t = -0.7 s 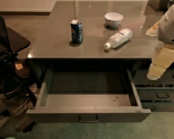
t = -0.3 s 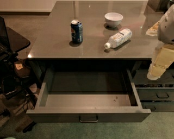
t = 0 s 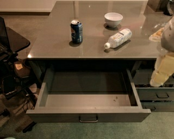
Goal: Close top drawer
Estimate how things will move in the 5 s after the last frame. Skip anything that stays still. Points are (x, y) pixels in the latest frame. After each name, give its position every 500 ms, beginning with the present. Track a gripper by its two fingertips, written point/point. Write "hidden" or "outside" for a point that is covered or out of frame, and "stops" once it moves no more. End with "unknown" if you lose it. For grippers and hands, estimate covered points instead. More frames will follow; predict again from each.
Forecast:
gray drawer with metal handle: (89, 93) (89, 93) (89, 93) (89, 93) (89, 93) (89, 93) (88, 89) (88, 84) (88, 78) (88, 73) (88, 73)
robot gripper with yellow fingers: (150, 39)/(154, 85) (157, 60)/(156, 110) (152, 84)/(150, 129) (141, 111)/(141, 138) (134, 123)/(133, 138) (126, 123)/(124, 138) (122, 116)/(119, 138) (119, 111)/(117, 138) (116, 102)/(113, 133) (113, 93)/(109, 123) (111, 85)/(106, 113)

